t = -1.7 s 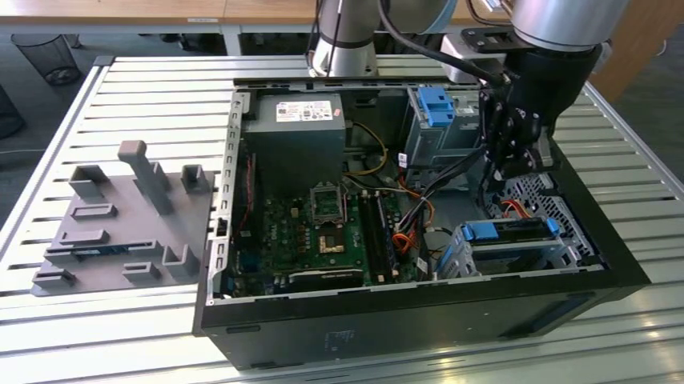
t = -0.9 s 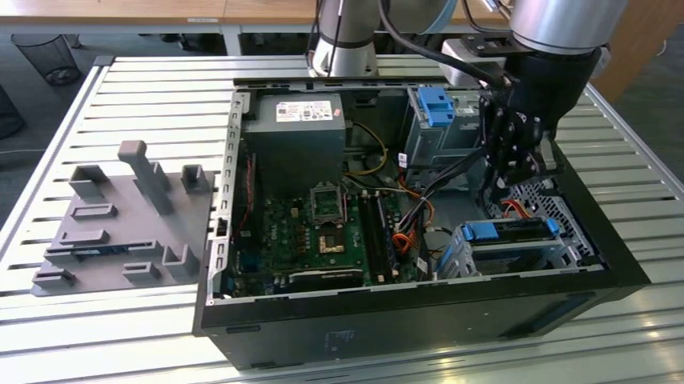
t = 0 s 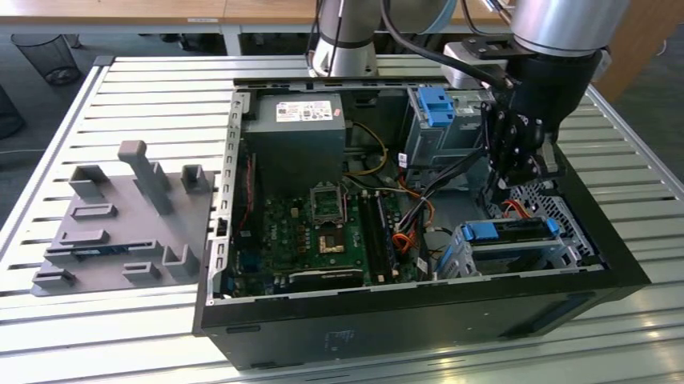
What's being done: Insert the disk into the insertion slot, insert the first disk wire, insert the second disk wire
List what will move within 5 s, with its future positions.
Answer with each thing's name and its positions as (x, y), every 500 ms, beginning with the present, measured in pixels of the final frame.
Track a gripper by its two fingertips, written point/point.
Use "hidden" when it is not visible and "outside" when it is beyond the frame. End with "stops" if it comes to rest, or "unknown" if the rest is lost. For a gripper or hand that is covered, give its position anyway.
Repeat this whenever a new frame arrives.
black disk cable connector: (492, 204) (492, 204) (492, 204) (493, 204) (495, 206) (497, 209) (499, 211) (501, 213) (503, 215) stops
gripper: (495, 194)/(497, 198) (495, 195)/(497, 197) (496, 194)/(497, 197) (497, 195)/(499, 198) (500, 202)/(502, 204) (500, 203)/(502, 205) (500, 201)/(501, 204) (501, 205)/(503, 208) (503, 209)/(505, 212) (506, 214)/(507, 217) (508, 215)/(509, 218)

